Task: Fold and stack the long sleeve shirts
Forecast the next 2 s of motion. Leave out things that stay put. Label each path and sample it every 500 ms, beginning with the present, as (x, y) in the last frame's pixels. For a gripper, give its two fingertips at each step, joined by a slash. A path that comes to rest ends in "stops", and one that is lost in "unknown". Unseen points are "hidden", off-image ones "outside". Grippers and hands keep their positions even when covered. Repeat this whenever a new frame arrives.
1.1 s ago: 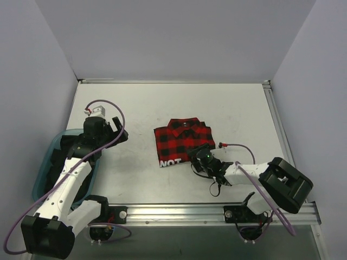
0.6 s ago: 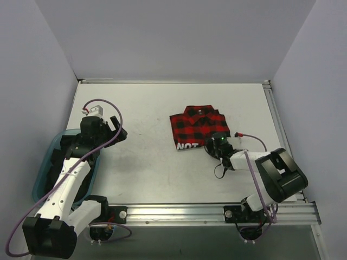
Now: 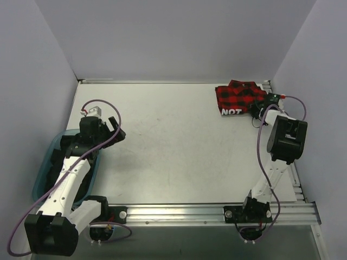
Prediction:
left gripper: (112, 117)/(125, 134) (108, 116)/(122, 133) (102, 114)/(118, 130) (94, 154)/(97, 173) (89, 174)/(89, 194)
right gripper: (250, 105)/(250, 109) (254, 104)/(257, 110) (259, 109)/(267, 116) (261, 163)/(271, 172) (261, 189)/(272, 200)

